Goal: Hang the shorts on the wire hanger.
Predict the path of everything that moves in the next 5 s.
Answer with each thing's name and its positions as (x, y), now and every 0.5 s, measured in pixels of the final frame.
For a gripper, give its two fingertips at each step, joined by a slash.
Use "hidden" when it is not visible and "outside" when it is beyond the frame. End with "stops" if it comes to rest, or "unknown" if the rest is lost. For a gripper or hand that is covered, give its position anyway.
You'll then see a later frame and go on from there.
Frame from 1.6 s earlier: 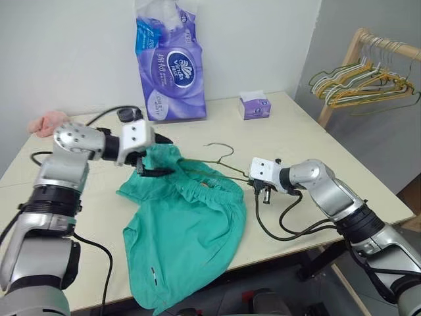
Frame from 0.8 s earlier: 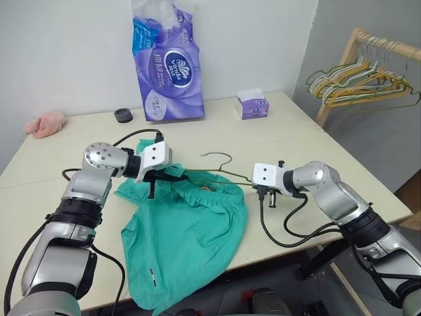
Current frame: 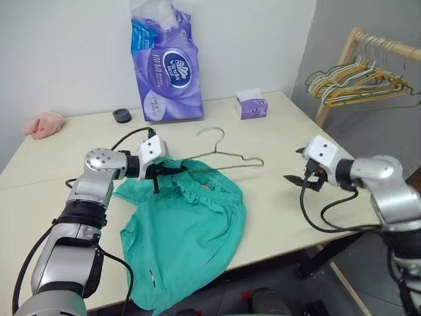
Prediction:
teal green shorts: (182, 224) (183, 223) (184, 222) (193, 221) (207, 221) (209, 224) (211, 224) (213, 222) (214, 220) (220, 217) (223, 218)
olive green wire hanger: (214, 159) (214, 152) (214, 145) (215, 144) (215, 156) (209, 170) (210, 172) (210, 172) (209, 172) (215, 172) (220, 176)
left gripper: (187, 169)/(185, 167) (187, 165)/(185, 163) (187, 161)/(185, 159) (185, 163)/(184, 161) (182, 175)/(180, 173) (175, 182)/(174, 180) (175, 182)/(174, 180) (177, 177)/(175, 175) (178, 171)/(176, 169) (187, 170)/(185, 168) (193, 174)/(191, 172)
right gripper: (283, 176)/(295, 151) (264, 185)/(272, 169) (245, 195)/(249, 187) (244, 195)/(246, 193) (259, 189)/(261, 187) (261, 192)/(263, 190) (267, 193)/(269, 191) (267, 188)/(269, 186) (266, 182)/(268, 180) (264, 178)/(267, 172) (264, 186)/(271, 172)

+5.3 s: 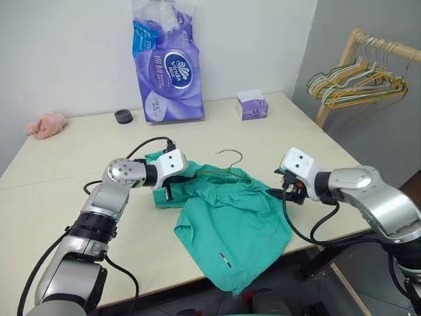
teal green shorts: (226, 219) (227, 219) (226, 220) (229, 219) (231, 217) (241, 216) (262, 215) (291, 218) (339, 197) (375, 182) (397, 174)
olive green wire hanger: (223, 178) (224, 178) (226, 178) (229, 177) (233, 175) (244, 171) (272, 171) (325, 169) (390, 151) hidden hidden
left gripper: (197, 177)/(195, 175) (198, 177)/(196, 175) (200, 178)/(198, 176) (202, 176)/(201, 174) (200, 173)/(195, 167) (193, 165)/(180, 148) (206, 165)/(197, 146) (230, 183)/(227, 154) (270, 186)/(266, 152) (320, 173)/(311, 132) (356, 158)/(343, 113)
right gripper: (265, 191)/(274, 172) (259, 192)/(267, 172) (255, 200)/(265, 177) (251, 196)/(259, 183) (256, 193)/(260, 190) (268, 195)/(272, 192) (293, 194)/(296, 192) (330, 208)/(333, 206) (378, 193)/(381, 190) outside outside

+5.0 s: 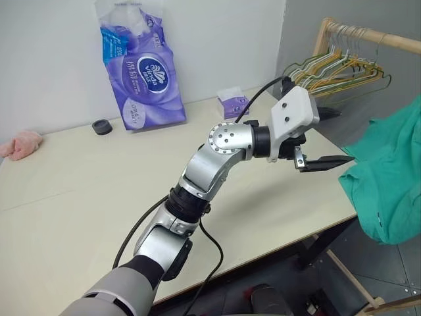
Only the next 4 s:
teal green shorts: (397, 174) (402, 184) (403, 174) (393, 159) (401, 172) (409, 189) (408, 196) (403, 215) (395, 217)
left gripper: (355, 158)/(342, 113) (366, 155)/(352, 109) (370, 153)/(357, 107) (368, 154)/(355, 107) (373, 152)/(361, 104) (398, 145)/(388, 94) (406, 140)/(393, 88) (357, 144)/(341, 104) (259, 155)/(239, 137)

